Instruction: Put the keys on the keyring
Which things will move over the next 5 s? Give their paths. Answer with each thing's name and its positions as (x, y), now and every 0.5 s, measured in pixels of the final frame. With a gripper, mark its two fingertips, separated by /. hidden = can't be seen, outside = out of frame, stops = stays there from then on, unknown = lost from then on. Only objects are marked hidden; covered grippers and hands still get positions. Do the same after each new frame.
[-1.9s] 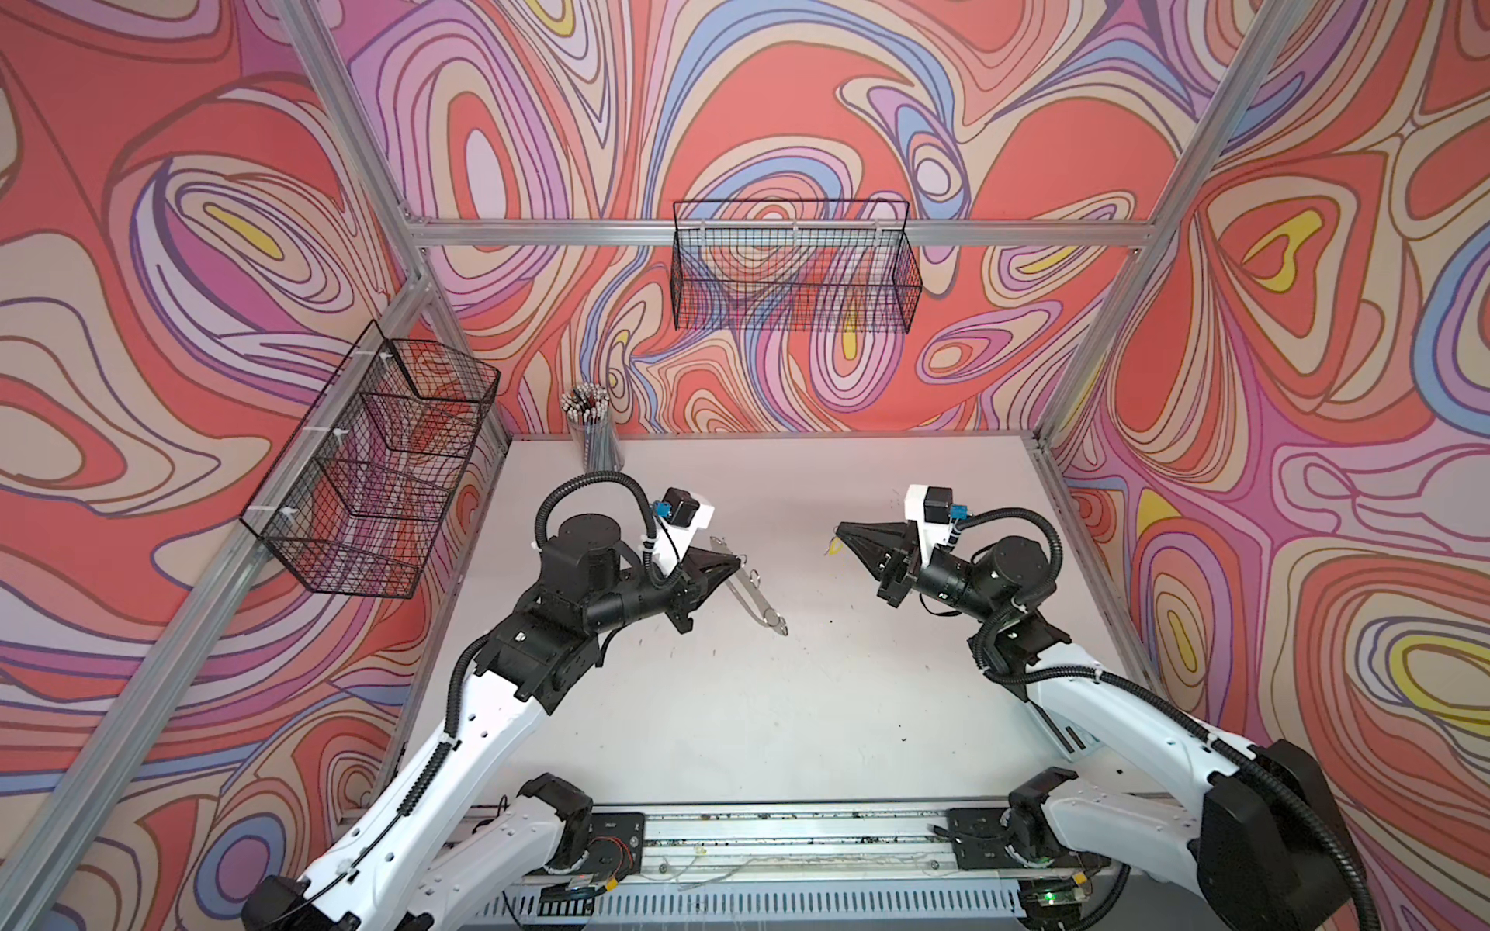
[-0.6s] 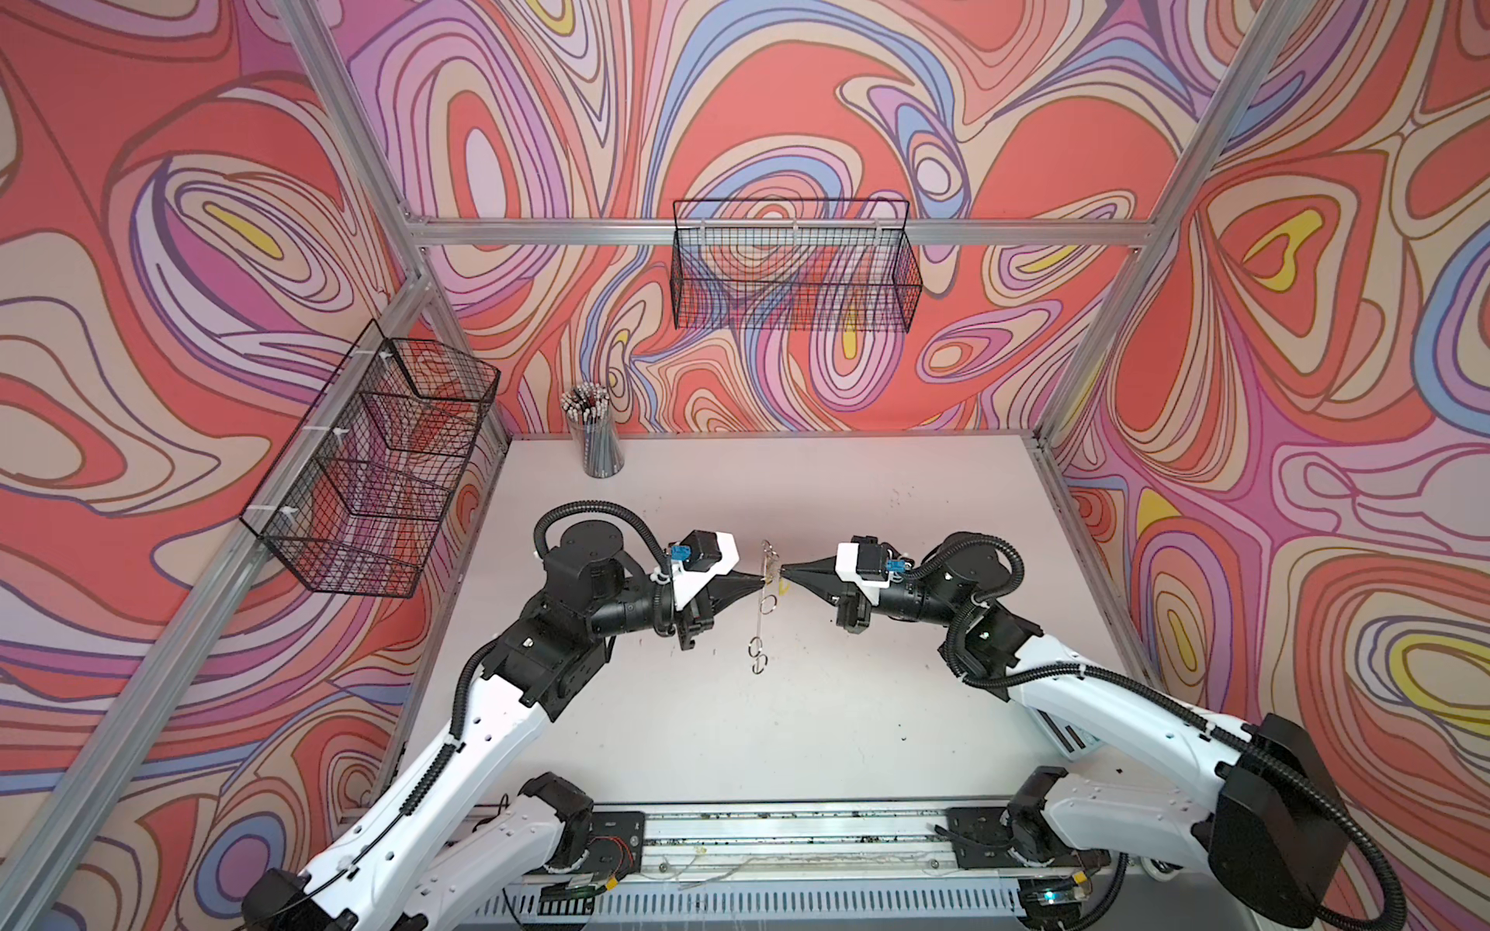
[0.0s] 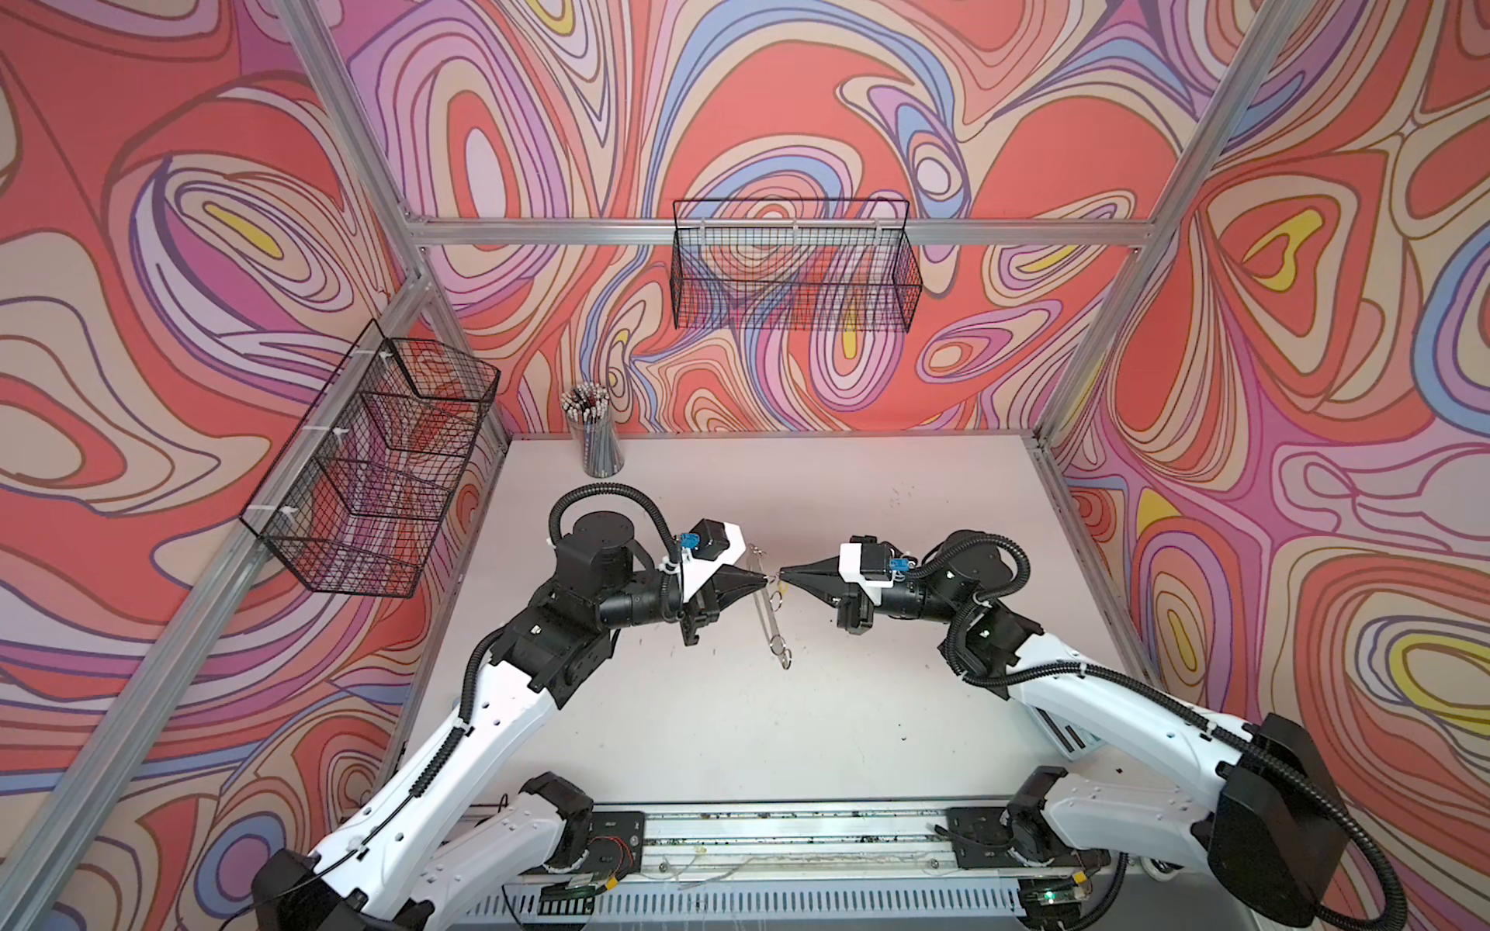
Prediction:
small yellow key: (778, 584) (778, 584) (778, 587) (777, 587) (775, 587) (771, 587) (772, 585) (773, 584) (777, 586) (785, 597) (794, 610)
robot's right gripper: (780, 575)/(780, 573) (778, 577)/(778, 576) (778, 575)/(778, 573) (778, 573)/(779, 572) (777, 575)/(777, 574) (774, 582)/(774, 581) (774, 575)/(775, 574) (775, 573)/(776, 572) (776, 577)/(776, 576) (791, 580)/(792, 579) (798, 602)/(798, 600)

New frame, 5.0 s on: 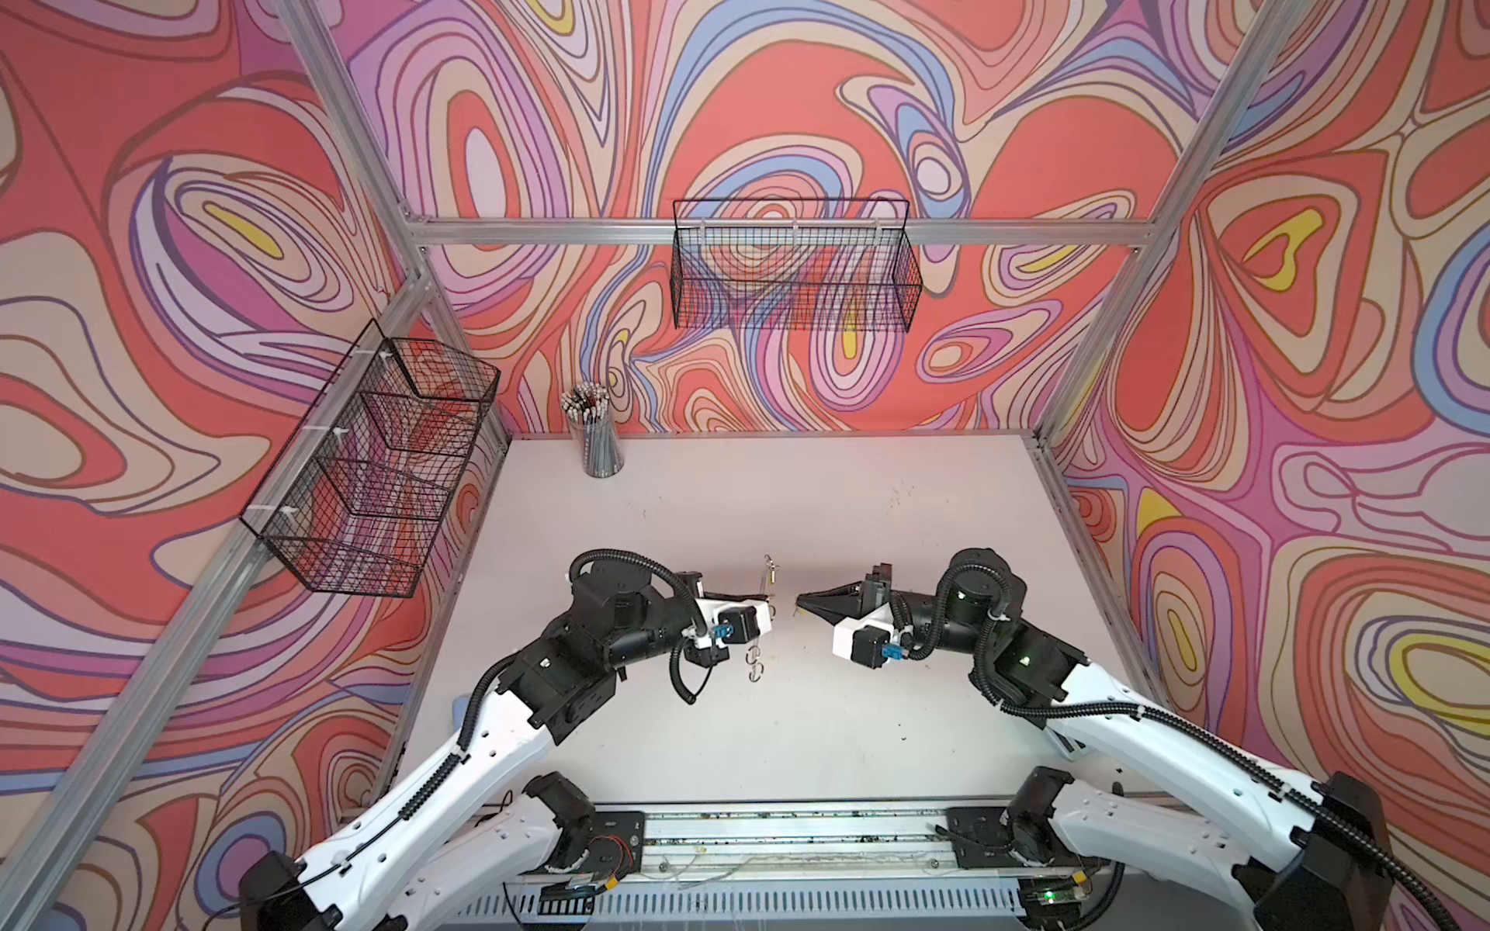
large metal keyring: (761, 617) (761, 621) (765, 624) (769, 626) (773, 628) (775, 631) (771, 624) (775, 612) (801, 598) (798, 576) (794, 561)
small yellow key: (794, 610) (789, 621) (787, 621) (785, 620) (782, 619) (782, 621) (785, 617) (805, 624) (841, 607) stops
robot's left gripper: (764, 599)/(764, 599) (765, 604)/(765, 604) (768, 608)/(768, 608) (768, 608)/(768, 608) (768, 608)/(769, 608) (770, 610)/(770, 610) (765, 608)/(766, 608) (771, 592)/(771, 593) (794, 568)/(794, 569) (791, 527)/(791, 528) (793, 529)/(793, 530)
robot's right gripper: (798, 602)/(798, 600) (791, 611)/(791, 610) (788, 607)/(788, 606) (782, 607)/(782, 606) (783, 609)/(783, 608) (782, 613)/(782, 612) (787, 607)/(787, 606) (809, 614)/(809, 613) (842, 593)/(842, 592) stops

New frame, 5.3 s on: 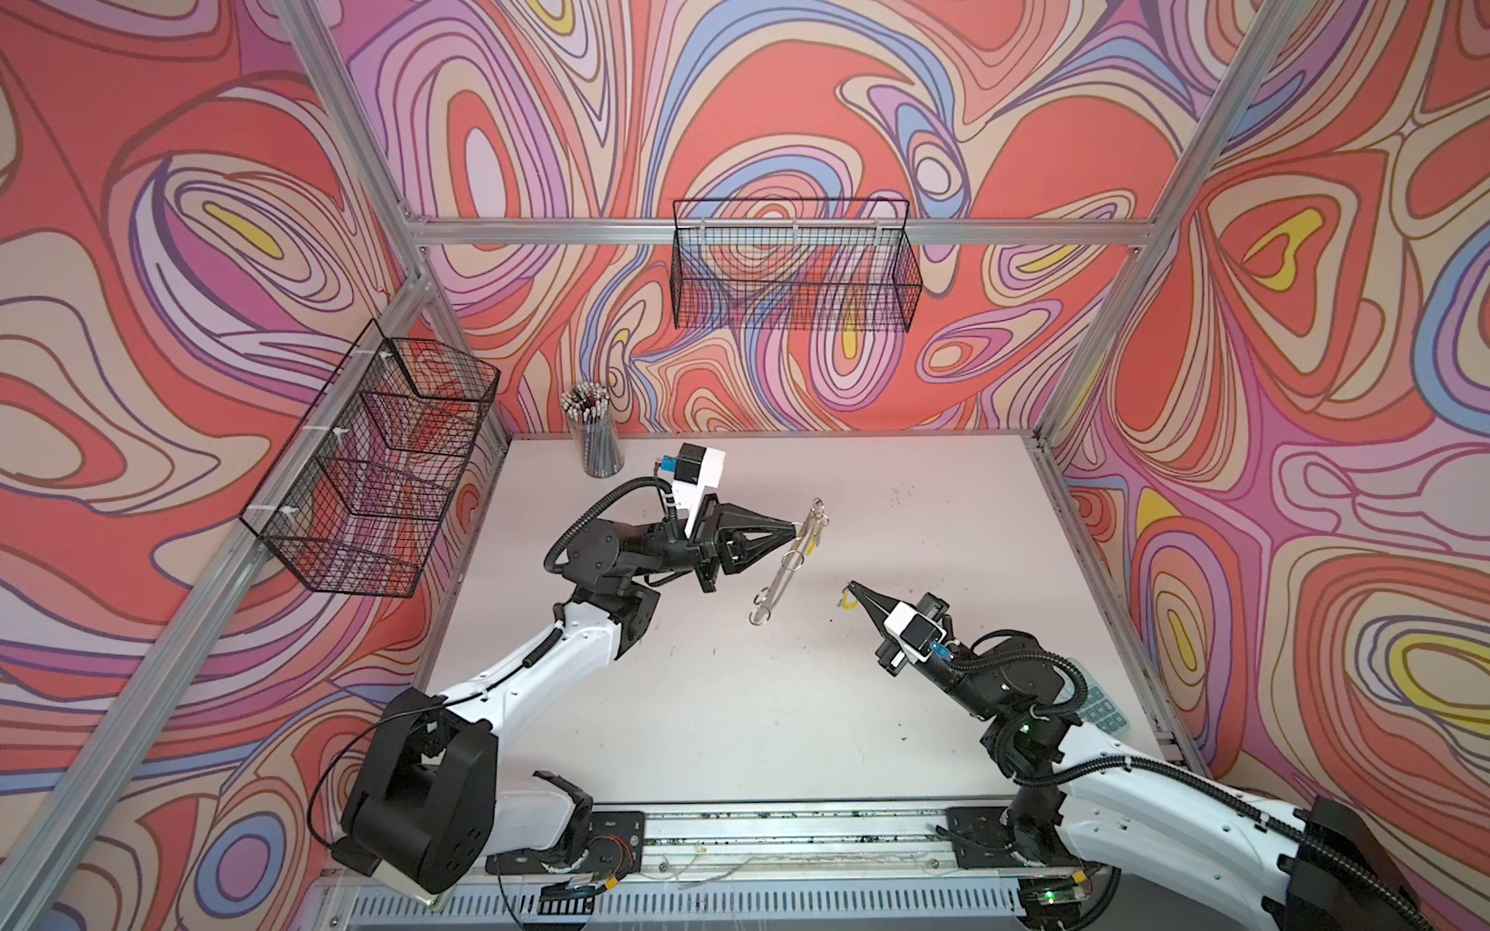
large metal keyring: (789, 561) (791, 566) (786, 579) (788, 571) (789, 579) (781, 595) (776, 593) (777, 585) (774, 581) (776, 584) (776, 599)
small yellow key: (845, 600) (845, 603) (839, 587) (836, 584) (835, 585) (834, 586) (832, 587) (831, 587) (831, 588) (831, 589) (822, 581)
robot's left gripper: (793, 532)/(793, 532) (793, 535)/(793, 535) (786, 551)/(786, 551) (790, 542)/(790, 542) (786, 546)/(786, 547) (778, 574)/(778, 575) (770, 570)/(770, 571) (766, 564)/(767, 565) (767, 566)/(767, 566) stops

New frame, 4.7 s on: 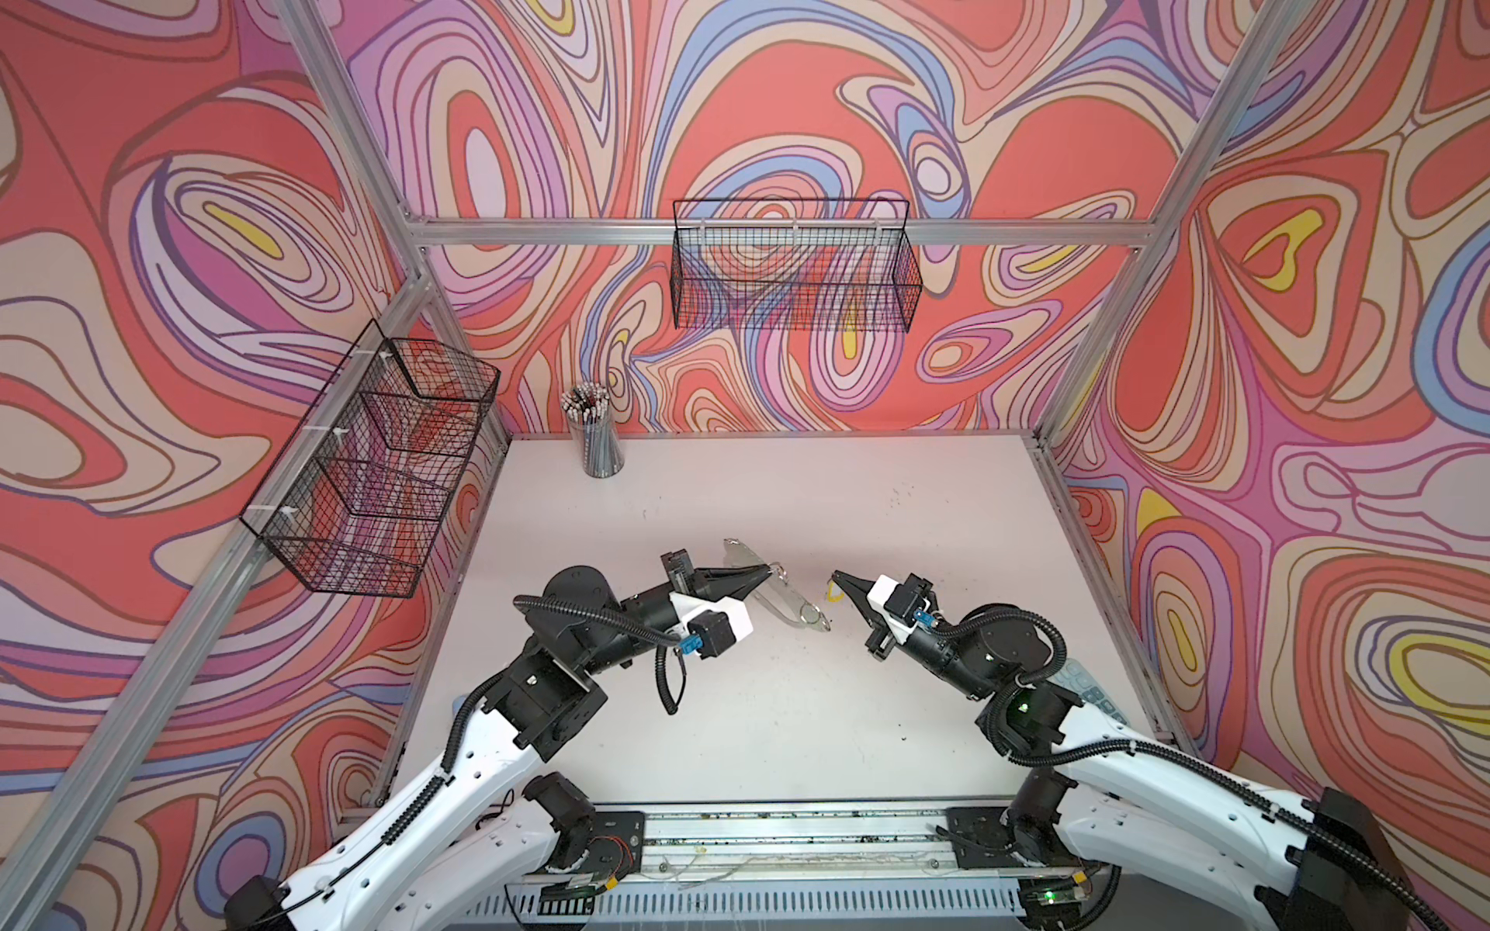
large metal keyring: (778, 587) (775, 605) (764, 614) (766, 614) (769, 617) (771, 619) stops
small yellow key: (831, 589) (817, 577) (796, 597) (791, 612) stops
robot's left gripper: (768, 569)/(768, 570) (769, 583)/(769, 583) (765, 593)/(765, 593) (766, 594)/(767, 595) (769, 597)/(769, 598) (770, 601)/(770, 602) stops
robot's right gripper: (833, 576)/(833, 575) (817, 562)/(818, 560) (794, 586)/(795, 585) (788, 597)/(789, 595) (785, 598)/(786, 597) (785, 598)/(786, 597) (785, 599)/(785, 598) stops

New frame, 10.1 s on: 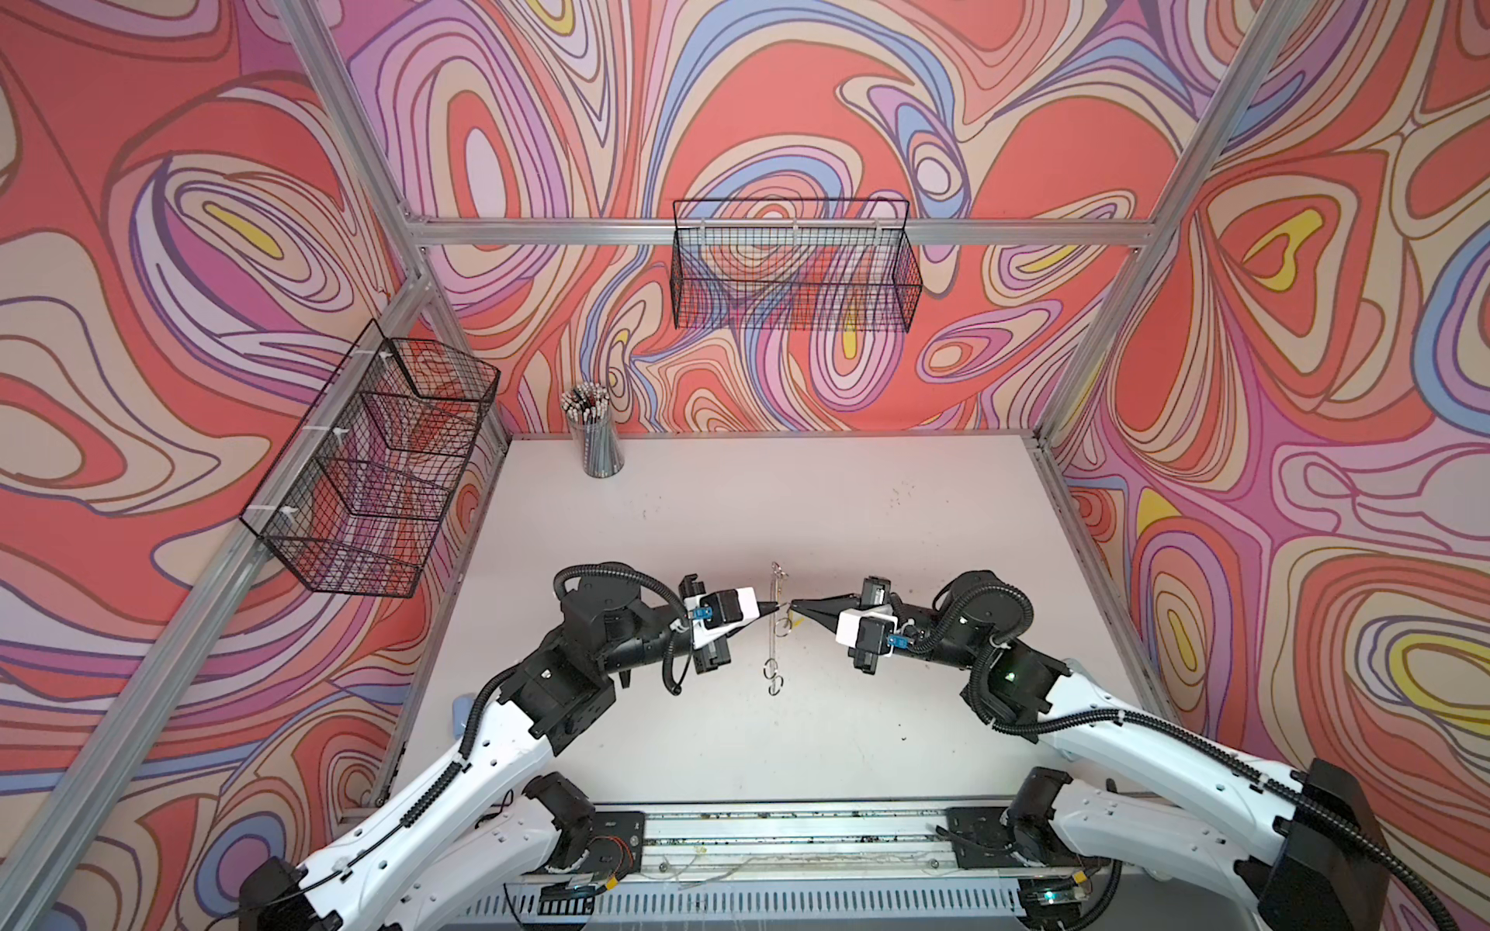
robot's right gripper: (791, 606)/(791, 605) (791, 606)/(791, 605) (791, 606)/(791, 605) (792, 606)/(792, 605) (792, 607)/(792, 606) (791, 608)/(792, 607) (790, 608)/(790, 607) (788, 608)/(788, 607) (785, 605)/(785, 604) (780, 591)/(780, 589) (777, 579)/(777, 578)

